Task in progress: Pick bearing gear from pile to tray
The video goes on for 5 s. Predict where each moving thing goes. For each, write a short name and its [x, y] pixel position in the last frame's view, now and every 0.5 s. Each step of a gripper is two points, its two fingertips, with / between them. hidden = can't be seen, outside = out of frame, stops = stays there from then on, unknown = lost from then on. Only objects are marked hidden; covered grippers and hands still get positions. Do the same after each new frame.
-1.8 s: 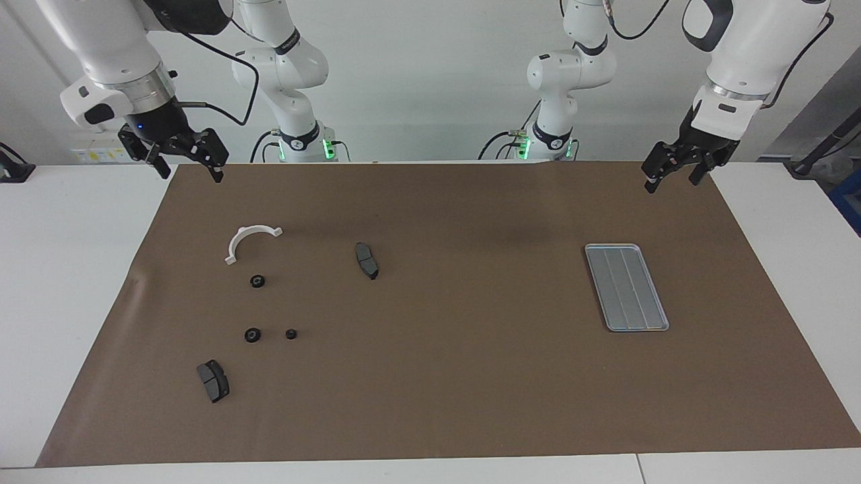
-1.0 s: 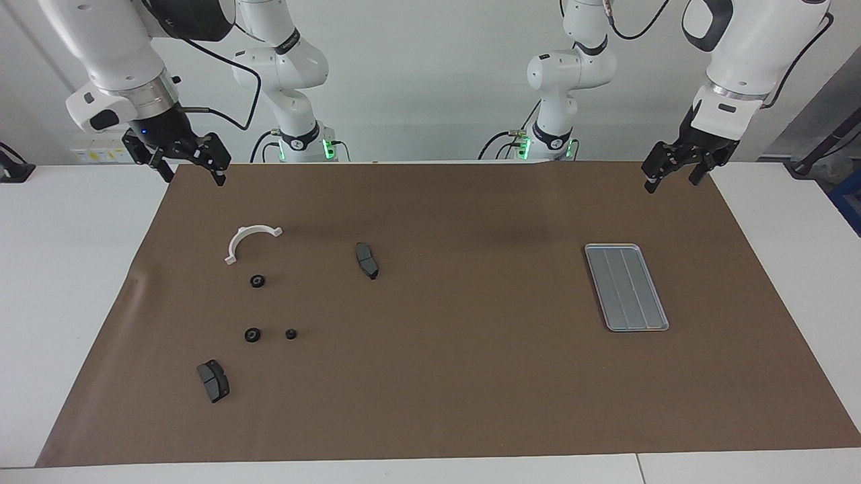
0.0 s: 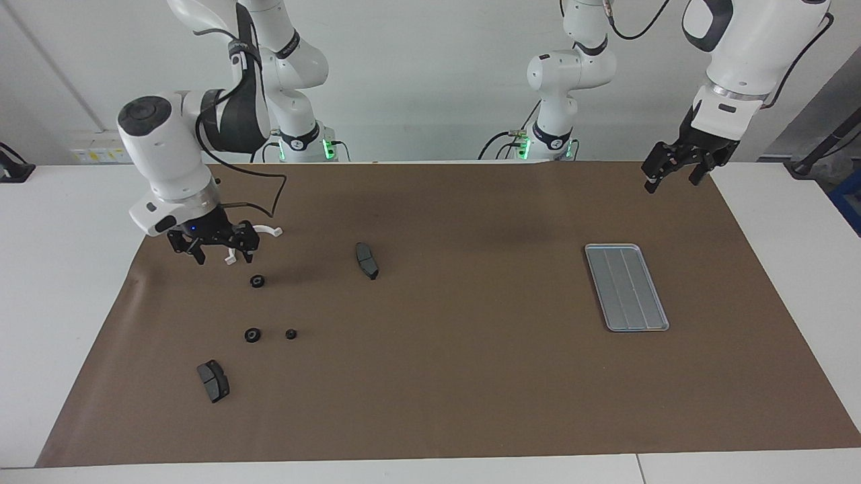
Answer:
black bearing gear: [257, 281] [257, 281] [257, 281] [257, 281] [257, 281] [257, 281] [257, 281] [259, 282] [271, 283] [296, 285] [382, 296]
robot's right gripper: [207, 266]/[251, 265] [229, 284]/[268, 280] [231, 283]/[269, 279] [239, 282]/[269, 279] [245, 282]/[267, 280] [247, 283]/[267, 281] [246, 284]/[266, 282] [251, 286]/[265, 284] [249, 285]/[264, 284] [314, 291]/[329, 290] [395, 305]/[409, 306]

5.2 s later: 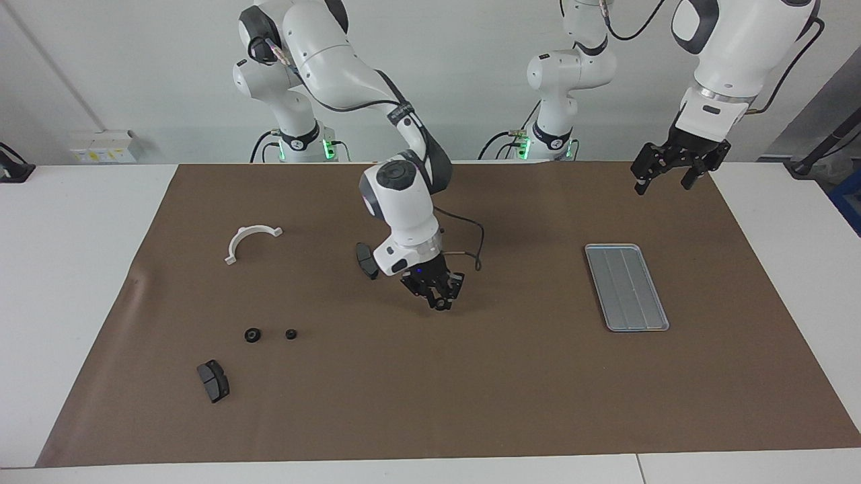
black bearing gear: [440, 304] [462, 308] stops
robot's left gripper: [643, 191]/[686, 185] [632, 194]/[675, 188] [589, 224]/[628, 218] [530, 257]/[571, 249] [485, 288]/[526, 280] [459, 307]/[498, 301] [452, 317]/[490, 312] [445, 310]/[483, 307] [441, 310]/[479, 307] [442, 317]/[479, 313] [443, 318]/[480, 315]
robot's right gripper: [435, 307]/[448, 308] [450, 310]/[472, 312] [405, 318]/[444, 323] [287, 331]/[331, 333] [234, 335]/[277, 331] [234, 332]/[274, 327] [234, 335]/[273, 331] [235, 336]/[266, 333] [244, 337]/[259, 335] [244, 337]/[259, 335] [246, 321]/[261, 319]

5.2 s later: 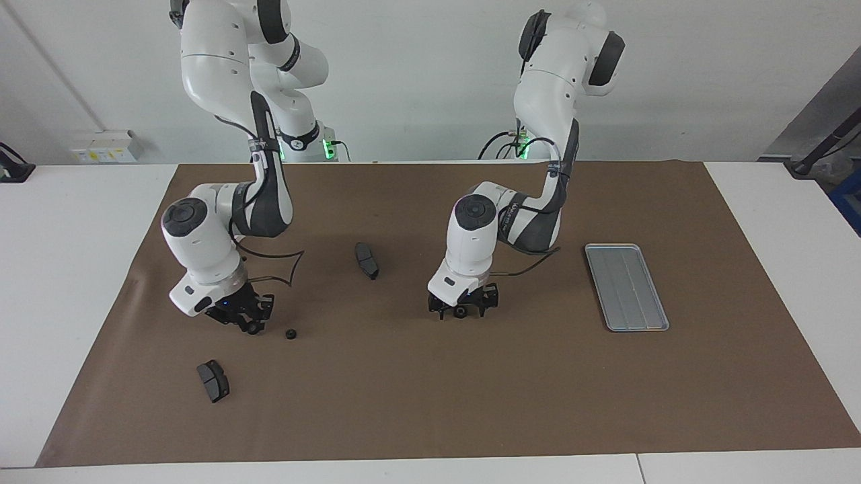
black bearing gear: [460, 311] [460, 311] [460, 311] [466, 312] [509, 319] [588, 320] [633, 312] [630, 307] [623, 304] stops
black bearing gear: [253, 327] [260, 308] [260, 308] [260, 308] [289, 304] [363, 293] [413, 284] [432, 286] [452, 291] stops
robot's left gripper: [443, 317]/[480, 315] [442, 314]/[477, 312] [449, 314]/[468, 313] [453, 314]/[466, 313] [493, 321]/[507, 319] [588, 323]/[603, 325] [627, 305]/[642, 308] [618, 302]/[633, 305] [609, 300]/[637, 306] [561, 304]/[589, 306] [490, 295]/[516, 294]
robot's right gripper: [249, 313]/[264, 312] [253, 310]/[268, 308] [253, 310]/[268, 308] [253, 310]/[268, 308] [273, 308]/[288, 307] [364, 291]/[378, 292] [431, 286]/[444, 288] [446, 291]/[459, 292] [436, 291]/[467, 294] [352, 300]/[392, 305] [266, 321]/[310, 318]

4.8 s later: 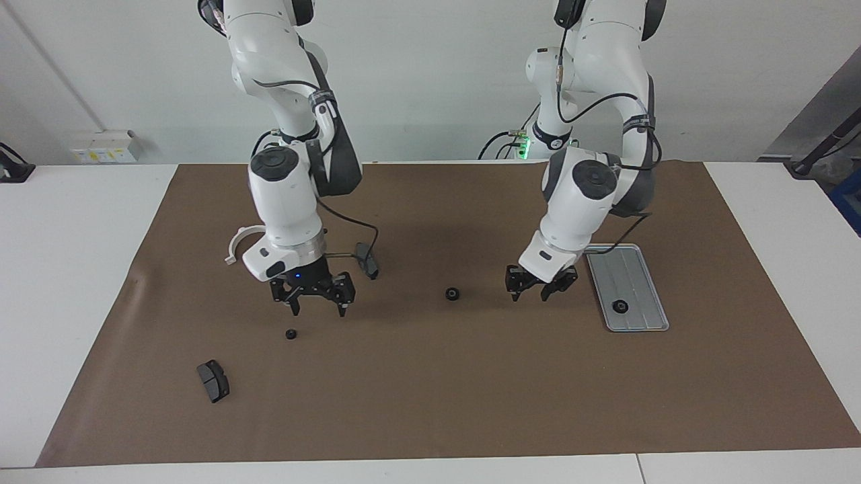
black bearing gear: [452, 293] [452, 293] [452, 293] [452, 293] [452, 293] [452, 293] [452, 293] [452, 293] [459, 296] [483, 306] [533, 317]
small black bearing gear: [291, 333] [291, 333] [291, 333] [291, 333] [291, 333] [291, 333] [291, 333] [291, 333] [292, 327] [298, 305] [329, 293]
robot's left gripper: [516, 299]/[543, 299] [468, 295]/[494, 294] [450, 295]/[475, 294] [450, 298]/[474, 297] [447, 303]/[471, 302] [443, 300]/[466, 299] [442, 296]/[464, 295] [443, 296]/[463, 295] [446, 296]/[460, 295] [462, 304]/[476, 303] [549, 320]/[564, 320]
robot's right gripper: [292, 314]/[335, 315] [262, 323]/[304, 317] [268, 332]/[308, 326] [277, 335]/[302, 330] [276, 335]/[298, 332] [278, 335]/[299, 332] [279, 336]/[298, 333] [283, 336]/[294, 334] [285, 334]/[295, 333] [289, 308]/[300, 308] [341, 292]/[351, 292]

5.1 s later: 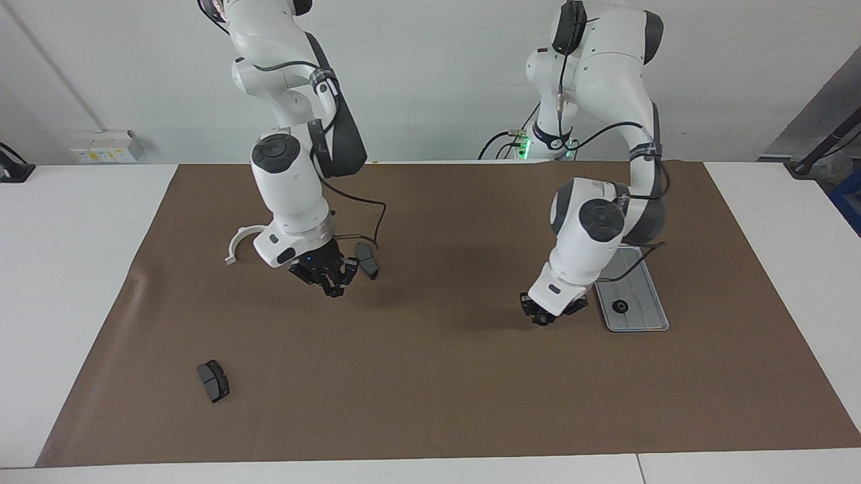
black bearing gear: [542, 319] [624, 300] [620, 278] stops
small black bearing gear: [335, 292] [406, 285] [444, 289] stops
robot's left gripper: [567, 319]/[581, 320] [622, 290]/[637, 293] [613, 276]/[627, 279] [612, 275]/[631, 279] [599, 278]/[622, 282] [532, 282]/[553, 283] [478, 290]/[500, 290] [454, 301]/[475, 301] [445, 298]/[464, 299] [444, 294]/[462, 295] [440, 291]/[457, 292]
robot's right gripper: [353, 291]/[363, 291] [424, 288]/[433, 289] [444, 292]/[453, 293] [430, 296]/[455, 298] [349, 303]/[390, 309] [258, 283]/[303, 290] [178, 249]/[224, 257] [158, 193]/[205, 199] [170, 185]/[218, 189] [174, 173]/[222, 177] [174, 173]/[222, 177]

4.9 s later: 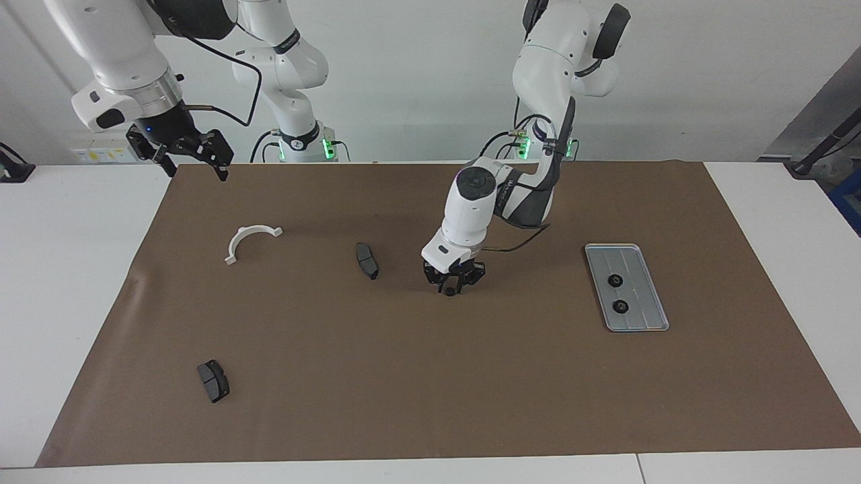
small black bearing gear: [449, 290] [449, 290] [449, 290] [450, 291] [455, 294] [488, 299] [596, 293] [640, 290] [638, 295] stops
robot's left gripper: [440, 292]/[458, 292] [441, 291]/[458, 291] [443, 291]/[456, 291] [445, 291]/[454, 291] [449, 293]/[458, 294] [510, 309]/[520, 309] [602, 300]/[612, 301] [644, 286]/[654, 288] [640, 289]/[652, 291] [639, 286]/[666, 291] [648, 264]/[677, 269]

